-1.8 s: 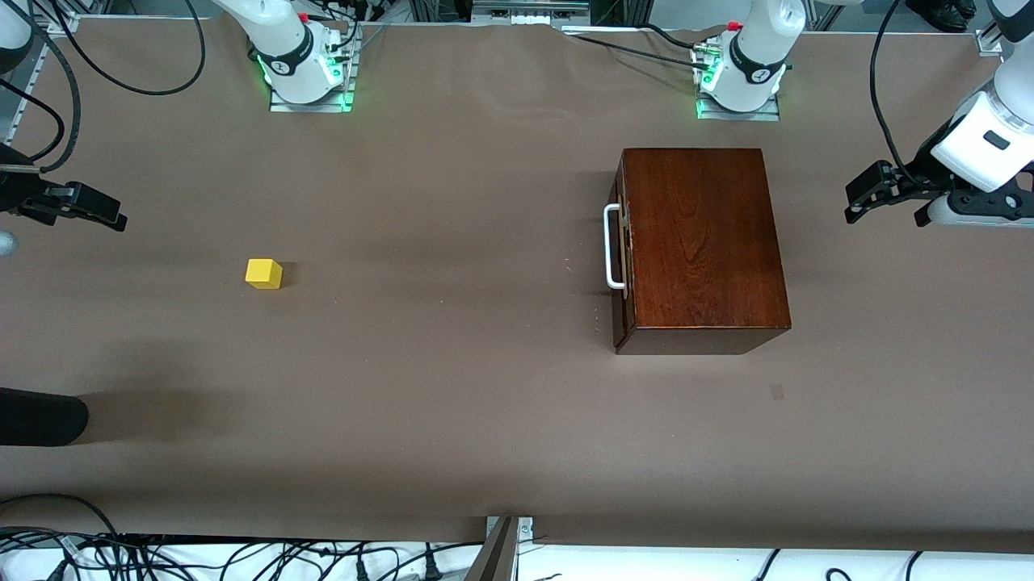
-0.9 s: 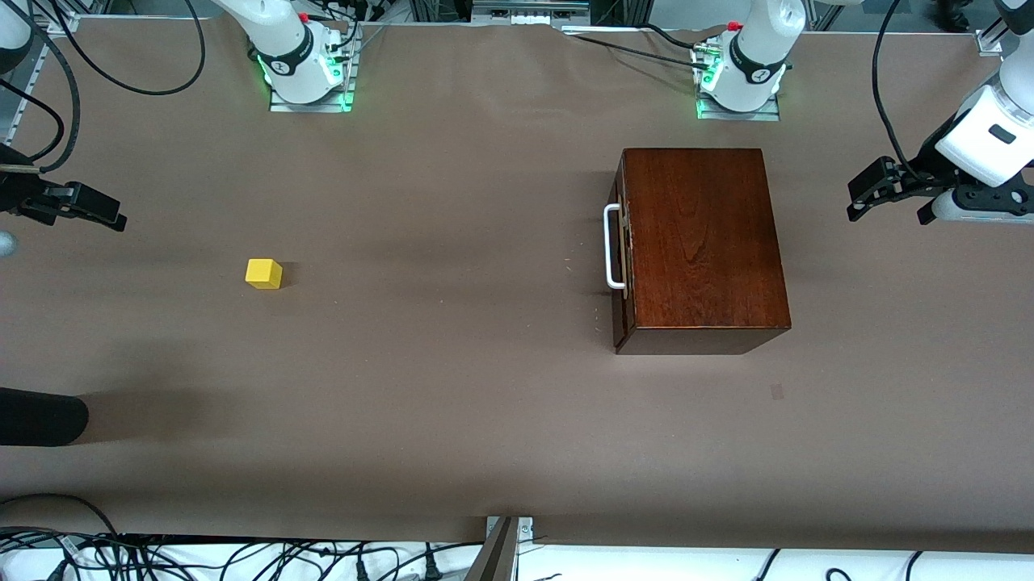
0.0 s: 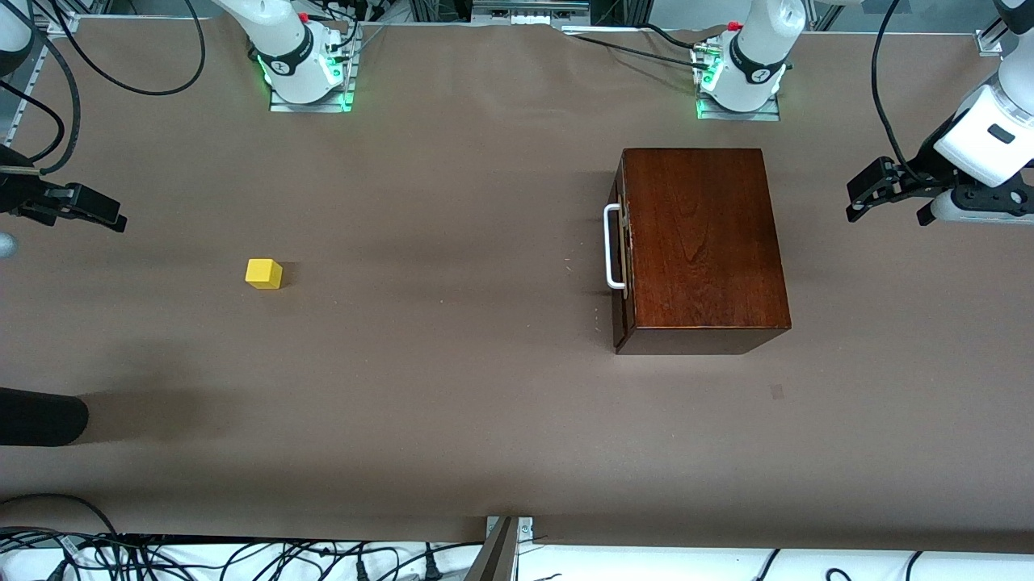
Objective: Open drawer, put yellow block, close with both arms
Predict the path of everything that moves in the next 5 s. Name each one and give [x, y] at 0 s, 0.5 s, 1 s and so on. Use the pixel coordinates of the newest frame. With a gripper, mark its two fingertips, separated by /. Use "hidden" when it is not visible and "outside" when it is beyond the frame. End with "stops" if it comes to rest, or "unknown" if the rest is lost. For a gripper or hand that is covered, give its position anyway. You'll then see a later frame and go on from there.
robot's left gripper: [851, 215]/[916, 218] [842, 214]/[908, 218] [833, 212]/[900, 217] [828, 207]/[895, 213] [779, 194]/[847, 203] [715, 194]/[781, 202] [632, 187]/[691, 187] [579, 185]/[630, 178] [569, 219]/[613, 206] [559, 231]/[603, 220] [566, 246]/[610, 235]

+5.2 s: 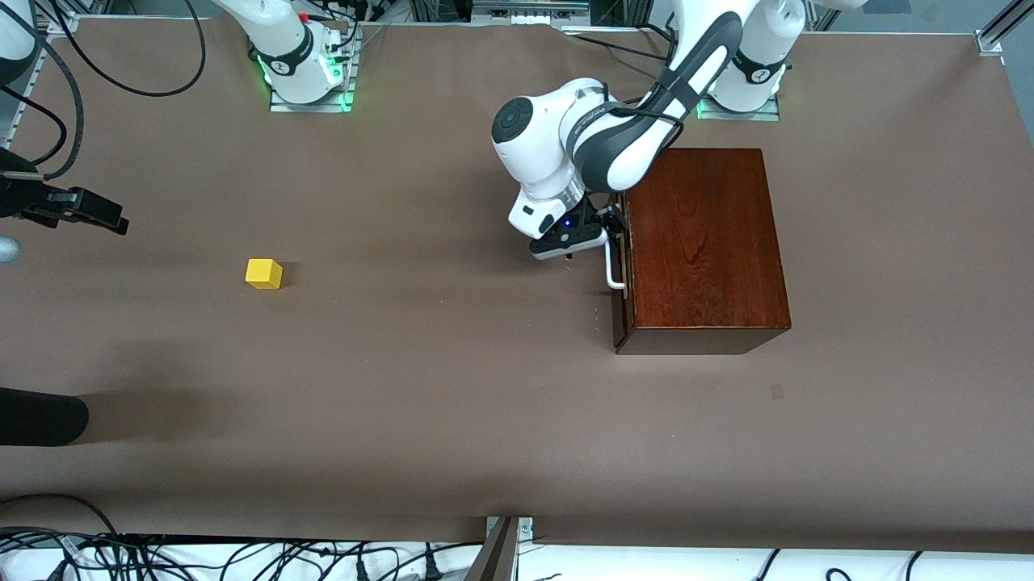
wooden drawer with white handle: [682, 249] [682, 249] [681, 249] [666, 249] [650, 249] [635, 249] [620, 249] [606, 249] stops
robot's left gripper: [571, 253]/[614, 242] [567, 256]/[610, 247] [565, 256]/[608, 246] [549, 251]/[592, 240] [537, 246]/[580, 235] [522, 242]/[565, 230] [501, 239]/[544, 229] [484, 236]/[528, 226] [488, 222]/[534, 209] [525, 210]/[578, 195] [630, 213]/[690, 203]

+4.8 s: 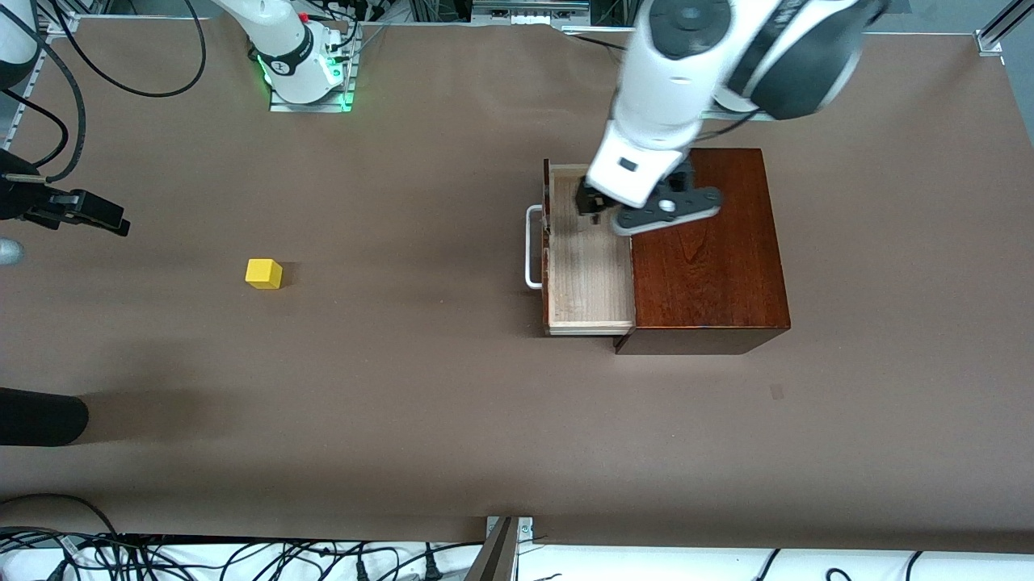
robot's left gripper: [591, 216]/[649, 203] [692, 220]/[754, 217] [758, 205]/[820, 208] [787, 190]/[850, 193] [799, 193]/[862, 195] [807, 195]/[871, 199] [847, 205]/[913, 205] [852, 203]/[921, 203] stops
robot's right gripper: [61, 223]/[124, 230] [62, 224]/[125, 230] [74, 229]/[137, 234] [96, 245]/[156, 250] [163, 282]/[213, 285] [211, 290]/[256, 288] [231, 292]/[273, 288] [238, 290]/[279, 286] [243, 284]/[283, 281] [254, 281]/[279, 278] [247, 289]/[271, 285]

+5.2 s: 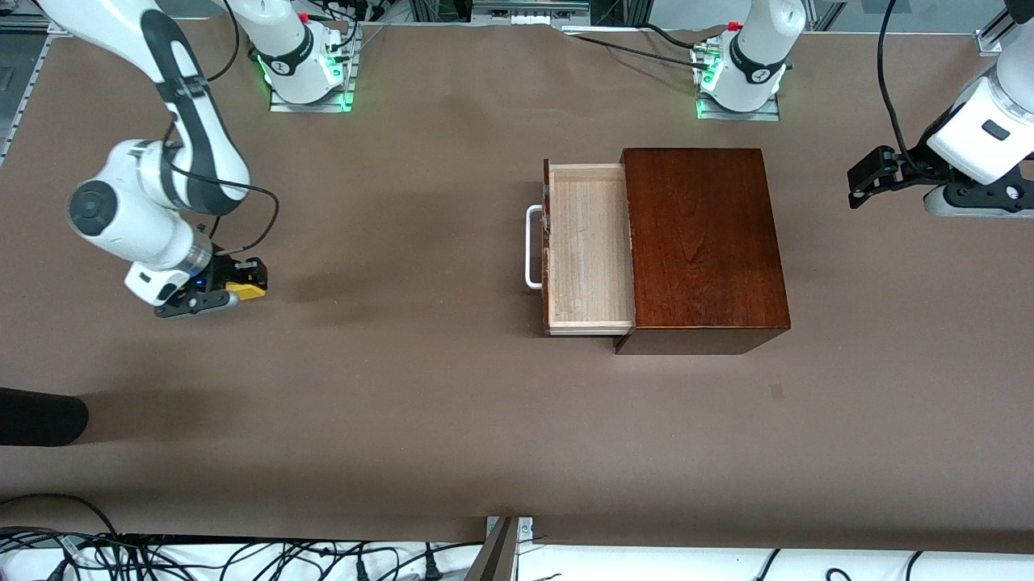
yellow block: [244, 284] [230, 291] [287, 271] [343, 250] hidden hidden [554, 228] [571, 242] [575, 253] stops
robot's right gripper: [236, 291]/[261, 286] [218, 301]/[246, 293] [270, 288]/[301, 279] [324, 272]/[355, 260] [394, 257]/[423, 242] [473, 229]/[499, 208] [541, 231]/[560, 206] [562, 257]/[572, 231] [581, 268]/[586, 244] [577, 272]/[579, 248] [575, 274]/[576, 250]

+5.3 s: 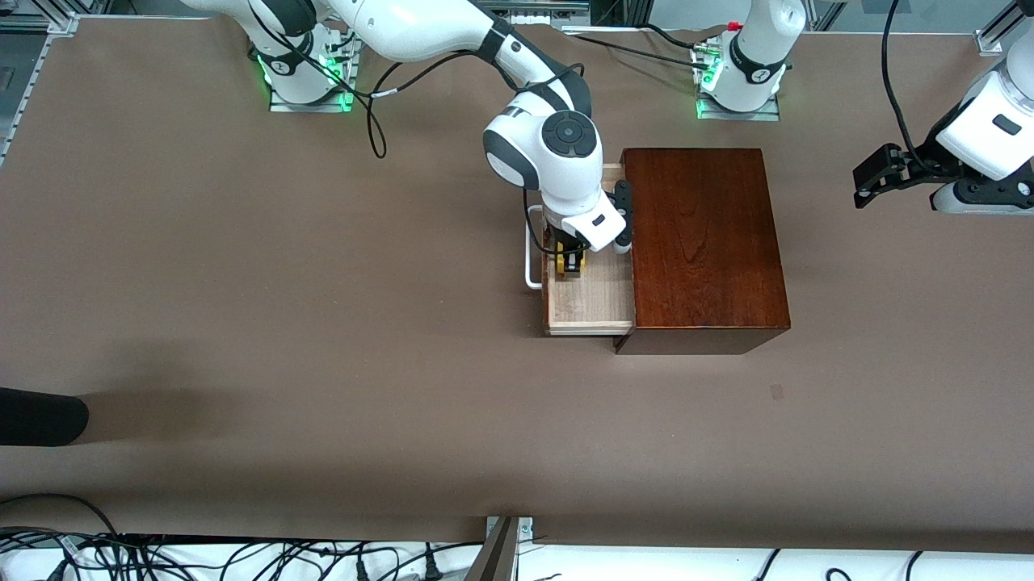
robot's left gripper: [859, 201]/[929, 202] [859, 201]/[929, 202] [859, 201]/[929, 203] [850, 211]/[919, 213] [843, 218]/[911, 219] [847, 218]/[915, 219] [769, 207]/[837, 209] [643, 190]/[704, 181] [533, 182]/[585, 161] [465, 209]/[506, 180] [471, 232]/[489, 217]
robot's right gripper: [574, 273]/[575, 247] [584, 255]/[586, 213] [568, 237]/[573, 192] [474, 249]/[493, 199] [367, 289]/[405, 239] [242, 283]/[303, 253] [124, 248]/[187, 237] [70, 219]/[134, 216] [75, 220]/[138, 217] stops

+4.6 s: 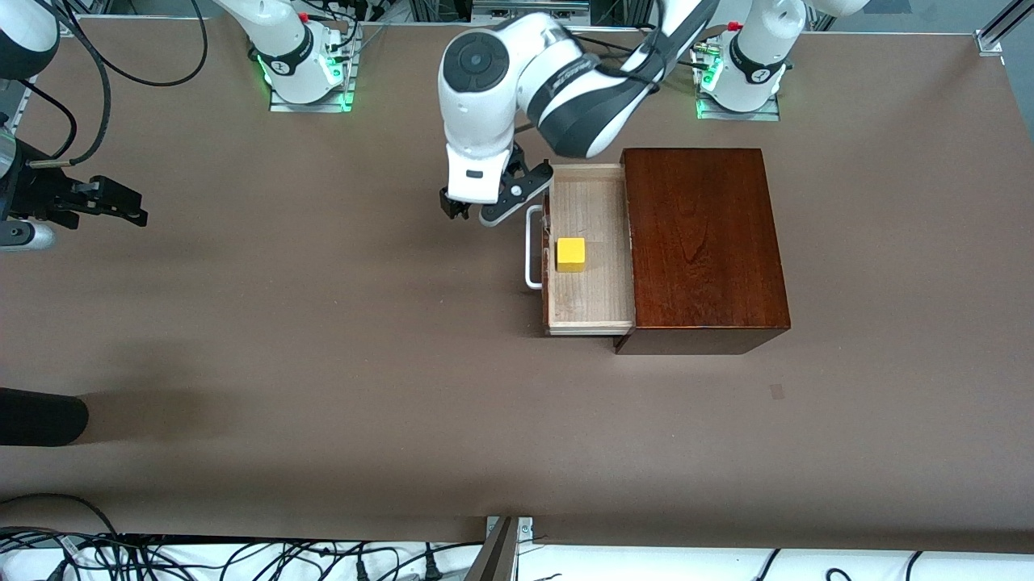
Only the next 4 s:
wooden drawer with white handle: [603, 249] [603, 249] [603, 249] [612, 249] [641, 249] [669, 249] [682, 249] stops
robot's left gripper: [462, 212]/[500, 184] [474, 234]/[488, 222] [499, 254]/[500, 254] [515, 258]/[515, 258] [536, 261]/[537, 260] [589, 264]/[590, 264] [602, 273]/[606, 268] [594, 261]/[632, 238] [678, 230]/[738, 219]

